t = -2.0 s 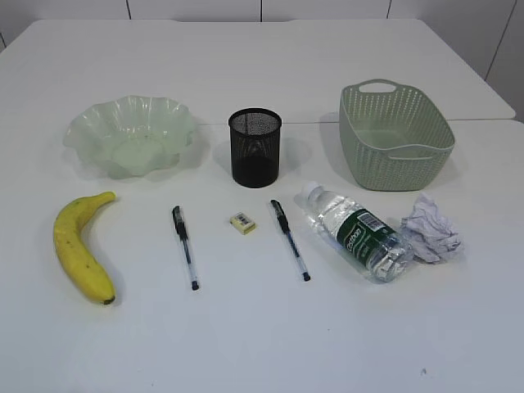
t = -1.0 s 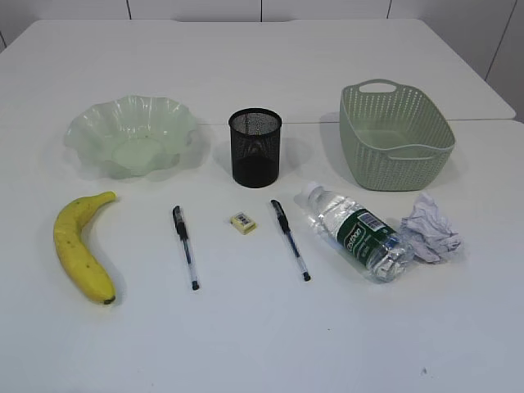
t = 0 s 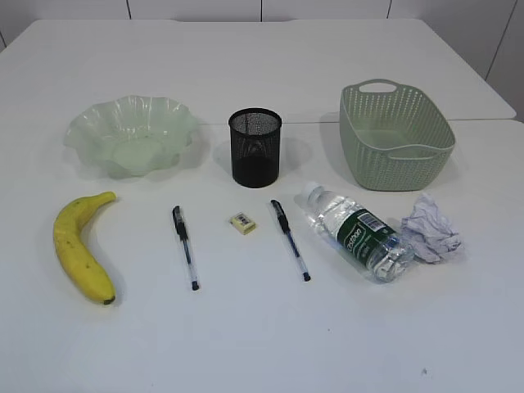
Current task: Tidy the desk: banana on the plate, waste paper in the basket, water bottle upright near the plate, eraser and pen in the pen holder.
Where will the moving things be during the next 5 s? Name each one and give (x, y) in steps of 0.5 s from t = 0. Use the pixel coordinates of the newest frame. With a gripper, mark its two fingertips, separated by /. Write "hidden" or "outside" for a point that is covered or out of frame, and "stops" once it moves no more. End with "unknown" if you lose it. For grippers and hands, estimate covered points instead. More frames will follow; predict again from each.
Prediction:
robot's left gripper: outside outside outside outside (20, 151)/(72, 143) (56, 204)/(103, 198) (37, 216)/(84, 204) (51, 238)/(96, 226) (55, 247)/(98, 235) (56, 243)/(96, 232) (62, 245)/(91, 238)

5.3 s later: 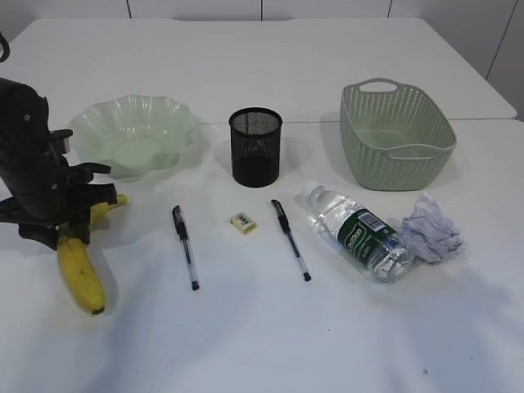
yellow banana: (80, 252) (80, 232) (79, 211) (104, 112) (132, 90) (141, 113) (141, 128) (137, 130) (133, 129) stops
robot's left gripper: (64, 246)/(86, 241) (49, 258)/(72, 254) (49, 223)/(72, 218) (86, 87)/(104, 76) (112, 81)/(125, 68) (125, 125)/(136, 112) (122, 136)/(131, 123) (123, 137)/(134, 118) (111, 111)/(125, 93) (59, 97)/(86, 85) (33, 64)/(66, 61)

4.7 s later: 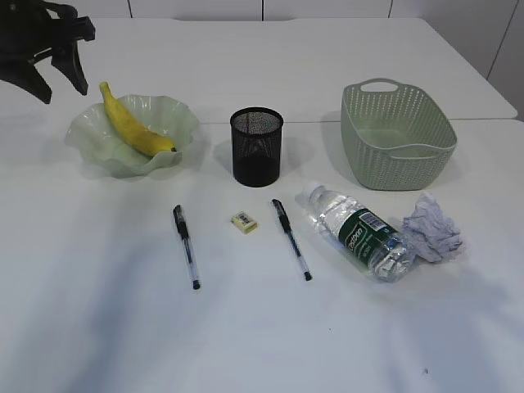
crumpled paper ball: (431, 232) (431, 232) (431, 232) (431, 232) (431, 232) (432, 232) (432, 233) (434, 235) (439, 243) (449, 195) (434, 99)
robot's left gripper: (53, 98)/(83, 90) outside/(31, 80) outside outside outside outside outside outside outside outside outside
robot's right gripper: outside outside outside outside (462, 188)/(504, 188) (418, 204)/(454, 202) (415, 209)/(451, 205) (409, 228)/(443, 224) (427, 231)/(431, 231) (445, 180)/(448, 180) (433, 63)/(437, 63)

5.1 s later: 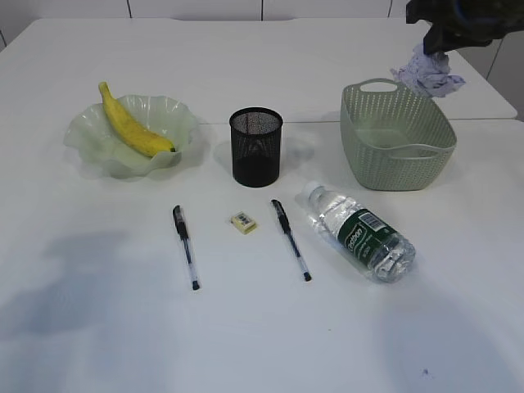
crumpled paper ball: (427, 73) (396, 97) (380, 136) stops
robot's right gripper: (428, 48)/(432, 48) (391, 75)/(400, 75) (389, 84)/(416, 85) (389, 75)/(419, 70) (337, 106)/(364, 96) (328, 155)/(353, 145) (320, 186)/(348, 174) (320, 204)/(348, 191) (319, 205)/(350, 190) (322, 215)/(351, 200) (319, 222)/(349, 206)

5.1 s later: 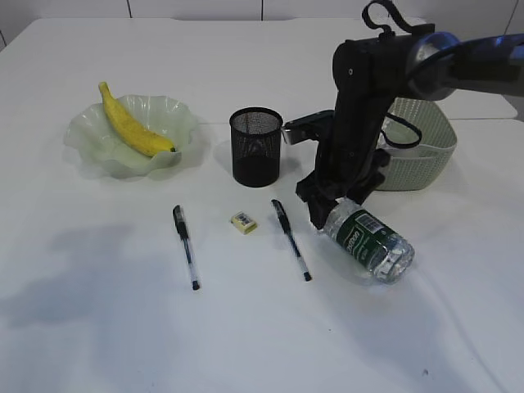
water bottle with green label: (360, 233) (361, 234) (363, 235) (403, 245) (443, 255) (443, 231) (418, 184) (393, 138) (348, 108) (274, 84) (257, 85)
robot's right gripper: (319, 224)/(349, 208) (321, 229)/(347, 215) (324, 229)/(348, 218) (322, 191)/(348, 182) (366, 212)/(396, 200) (411, 228)/(444, 212) (363, 167)/(392, 150) (346, 105)/(377, 88) (298, 92)/(324, 74) (227, 45)/(253, 33) (213, 39)/(237, 28)

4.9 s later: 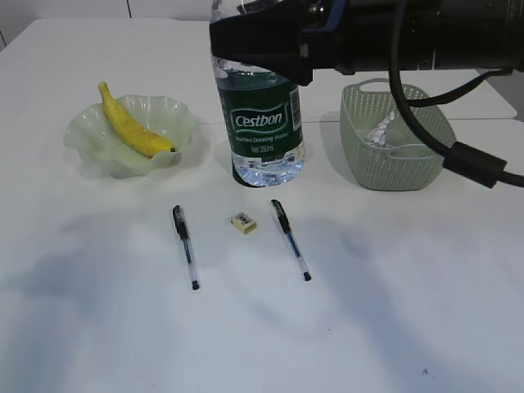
water bottle with green label: (257, 85) (259, 82) (261, 80) (254, 80) (242, 84) (214, 94) (205, 99) (185, 106) (166, 111) (164, 103) (162, 94)
robot's left gripper: outside outside (33, 102)/(60, 106) (163, 131)/(176, 145) (162, 112)/(183, 137) (179, 119)/(197, 150) (183, 121)/(198, 150) (187, 128)/(201, 158) (189, 131)/(201, 164) (190, 131)/(198, 152) (187, 126)/(197, 145)
robot's right gripper: (213, 39)/(237, 28) (214, 37)/(238, 24) (215, 37)/(240, 24) (218, 36)/(243, 22) (197, 34)/(218, 19) (160, 49)/(182, 30) (151, 53)/(171, 32) (120, 67)/(144, 43) (99, 77)/(125, 50) (100, 70)/(127, 45) (99, 68)/(136, 40)

